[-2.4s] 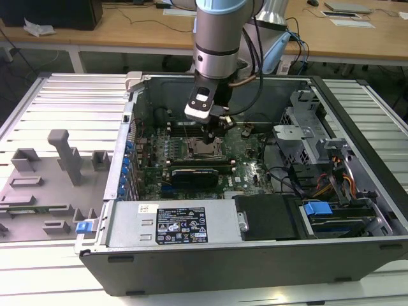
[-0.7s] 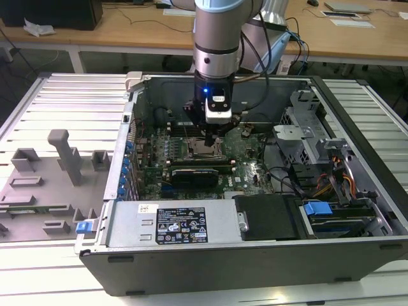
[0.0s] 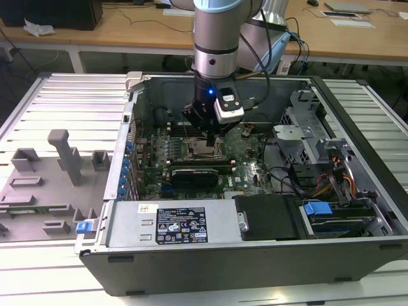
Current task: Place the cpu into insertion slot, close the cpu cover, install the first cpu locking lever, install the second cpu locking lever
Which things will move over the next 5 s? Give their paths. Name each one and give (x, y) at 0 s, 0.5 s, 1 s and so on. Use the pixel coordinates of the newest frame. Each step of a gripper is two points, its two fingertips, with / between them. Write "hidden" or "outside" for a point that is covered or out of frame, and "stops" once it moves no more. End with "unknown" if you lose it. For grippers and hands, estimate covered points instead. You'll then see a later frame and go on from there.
gripper: (211, 144)/(211, 144) (211, 143)/(211, 143) (209, 143)/(209, 143) (208, 144)/(208, 144) (204, 145)/(204, 145) (198, 146)/(198, 146) (196, 148)/(196, 148) (194, 148)/(193, 148) stops

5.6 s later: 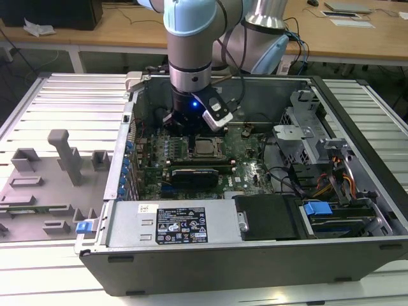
gripper: (192, 144)/(192, 144) (192, 146)/(192, 146) (193, 146)/(192, 146) (193, 146)/(193, 146) (194, 146)/(194, 146) (195, 146)/(195, 146) (196, 143)/(195, 143) (198, 144)/(198, 144) (202, 145)/(202, 145) stops

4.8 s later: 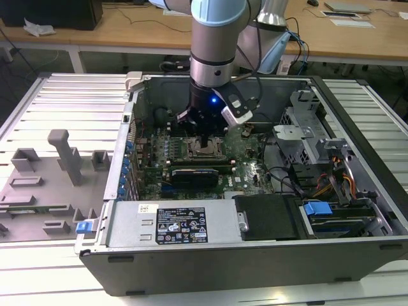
gripper: (204, 145)/(203, 145) (205, 144)/(205, 144) (206, 140)/(206, 140) (206, 139)/(206, 139) (206, 139)/(206, 139) (206, 139)/(206, 139) (206, 139)/(206, 139) (205, 139)/(205, 139) (201, 138)/(201, 138) (190, 138)/(189, 138) (180, 137)/(180, 137)

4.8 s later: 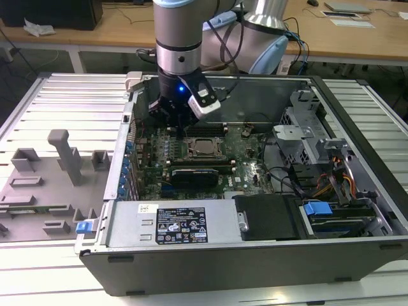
thin cpu locking lever: (184, 128) (184, 128) (184, 128) (184, 128) (184, 128) (184, 128) (186, 127) (189, 127) (198, 131) (201, 133) (201, 133)
gripper: (183, 137)/(182, 137) (180, 135)/(180, 135) (180, 134)/(180, 134) (179, 132)/(179, 132) (177, 128)/(176, 128) (176, 123)/(176, 123) (176, 121)/(176, 121) (185, 121)/(185, 121) (194, 121)/(193, 122) (198, 122)/(198, 122) (203, 122)/(203, 122)

